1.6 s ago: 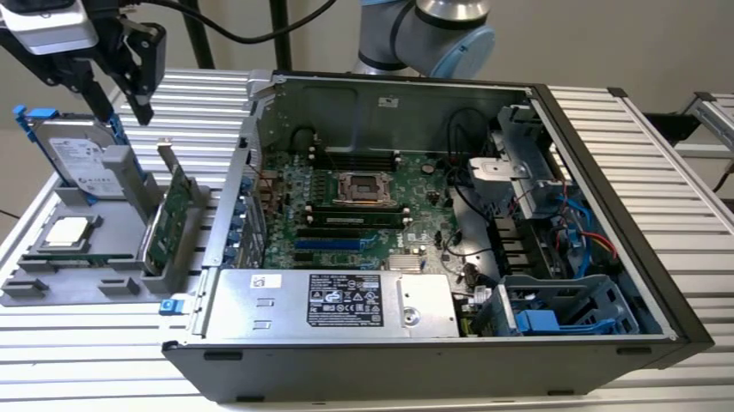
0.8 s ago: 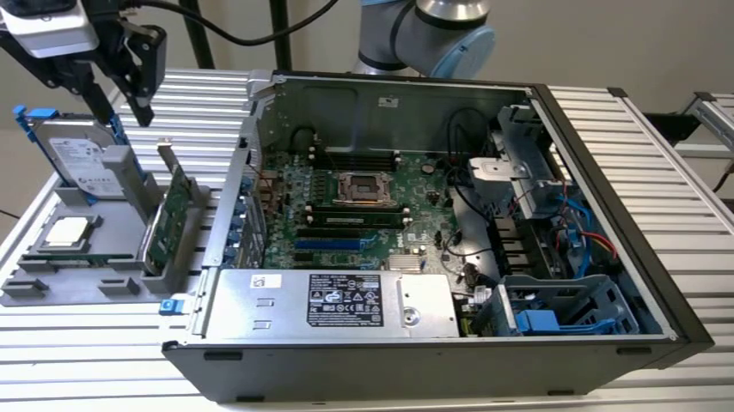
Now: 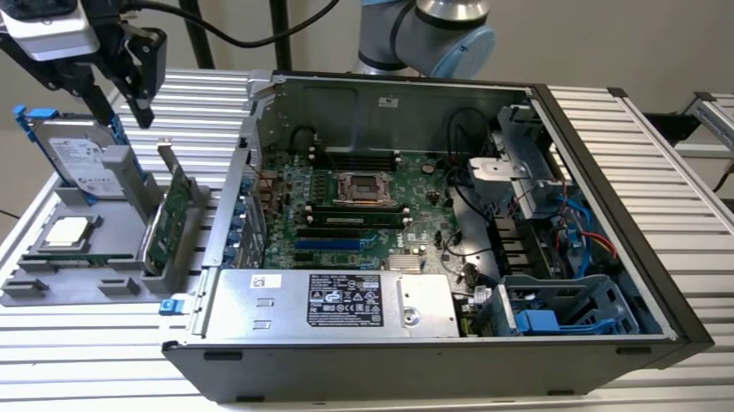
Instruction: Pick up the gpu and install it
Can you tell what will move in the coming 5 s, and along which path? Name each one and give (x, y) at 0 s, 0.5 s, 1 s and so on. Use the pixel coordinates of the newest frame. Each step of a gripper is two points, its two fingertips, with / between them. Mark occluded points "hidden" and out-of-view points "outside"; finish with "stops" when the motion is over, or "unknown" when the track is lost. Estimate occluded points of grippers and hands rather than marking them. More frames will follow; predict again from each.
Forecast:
gripper: (171, 116)/(88, 112) (171, 118)/(88, 113) (171, 119)/(88, 114) (171, 120)/(88, 115) (172, 122)/(89, 117) (173, 125)/(90, 120) (173, 128)/(90, 124) (174, 130)/(91, 127) (174, 132)/(91, 130) stops

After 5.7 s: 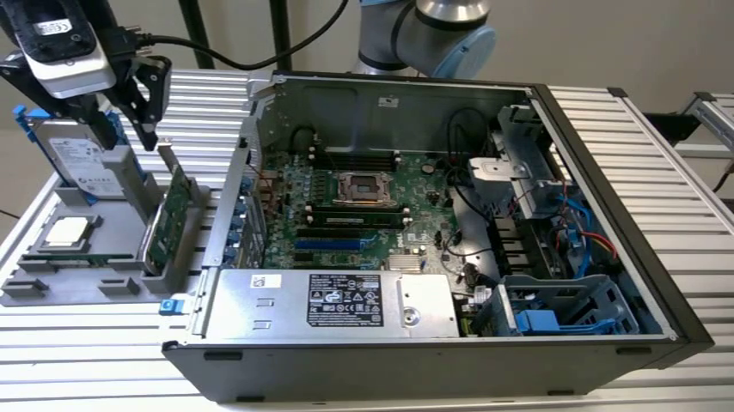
gripper: (175, 138)/(92, 137) (176, 140)/(92, 139) (176, 142)/(93, 141) (177, 143)/(93, 143) (177, 145)/(94, 145) (177, 146)/(94, 147) (178, 148)/(95, 149) (178, 149)/(95, 151) stops

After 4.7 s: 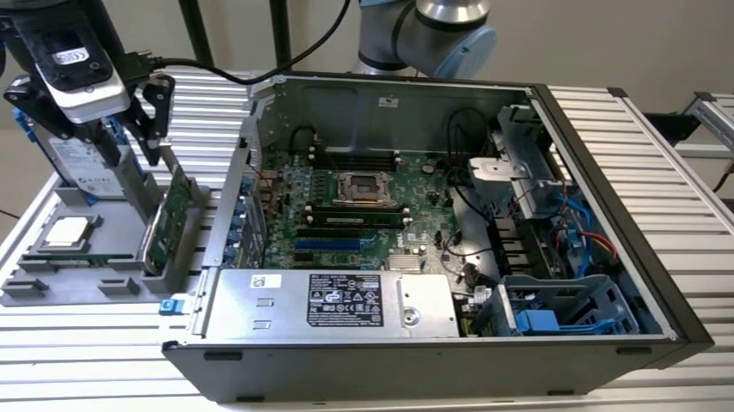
gripper: (179, 153)/(96, 155) (179, 154)/(96, 158) (179, 156)/(96, 160) (180, 160)/(97, 164) (181, 164)/(100, 167) (182, 166)/(101, 168) (182, 167)/(101, 169) (182, 168)/(102, 169) (183, 170)/(104, 172) stops

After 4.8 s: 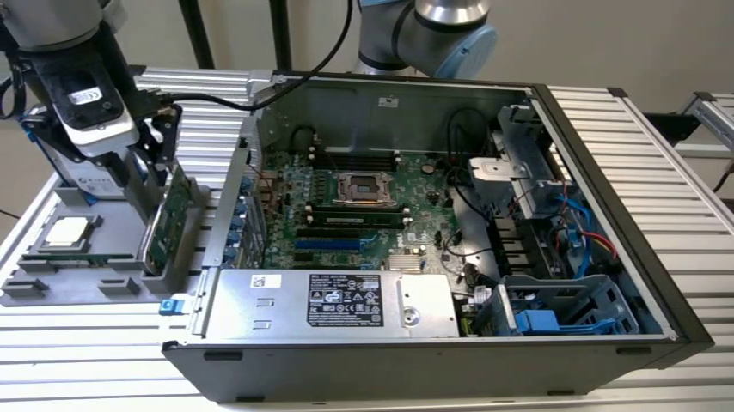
gripper: (185, 174)/(106, 176) (186, 176)/(107, 178) (186, 178)/(109, 180) (187, 180)/(110, 182) (188, 182)/(111, 184) (189, 183)/(112, 186) (189, 185)/(113, 187) (190, 187)/(115, 189) stops

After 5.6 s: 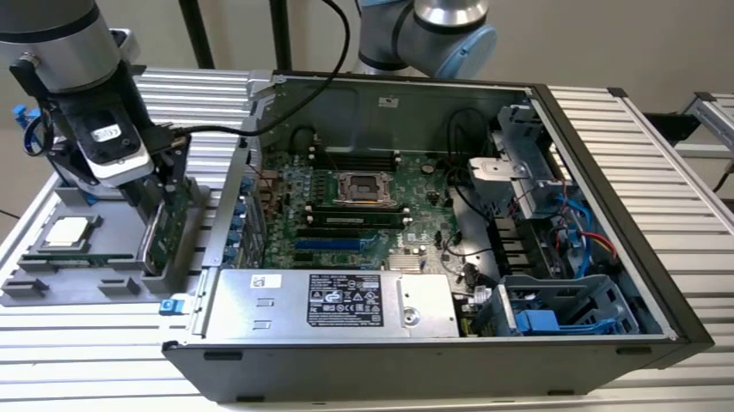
gripper: (193, 194)/(119, 196) (193, 196)/(120, 198) (194, 197)/(121, 199) (195, 199)/(122, 201) (195, 200)/(123, 202) (196, 202)/(124, 204) (196, 203)/(124, 206) (196, 206)/(125, 208) (196, 209)/(125, 211) stops

